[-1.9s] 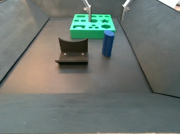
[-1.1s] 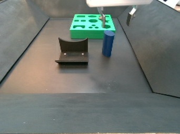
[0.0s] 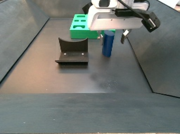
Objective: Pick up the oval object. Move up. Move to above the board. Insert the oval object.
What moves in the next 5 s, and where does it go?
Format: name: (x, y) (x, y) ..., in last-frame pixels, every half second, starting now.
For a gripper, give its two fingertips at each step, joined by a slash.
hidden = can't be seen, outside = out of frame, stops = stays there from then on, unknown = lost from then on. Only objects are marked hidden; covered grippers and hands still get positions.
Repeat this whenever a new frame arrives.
blue oval peg: (108, 44) (112, 43) (110, 42) (111, 37) (112, 26) (113, 15) (114, 4) (112, 0) hidden hidden hidden
gripper: (102, 44)/(120, 43) (107, 43)/(115, 43) (106, 41)/(114, 41) (106, 37)/(114, 36) (107, 28)/(116, 27) (108, 15)/(118, 14) outside outside outside outside outside

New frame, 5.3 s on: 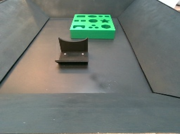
blue oval peg: hidden hidden hidden hidden (94, 1) (94, 3) (92, 4) (93, 6) (93, 8) (92, 10) (91, 14)
gripper: outside outside outside outside outside outside (91, 1)/(91, 3) (92, 2)/(92, 4) (92, 6)/(92, 8) (91, 7)/(91, 9) (92, 13)/(91, 16)

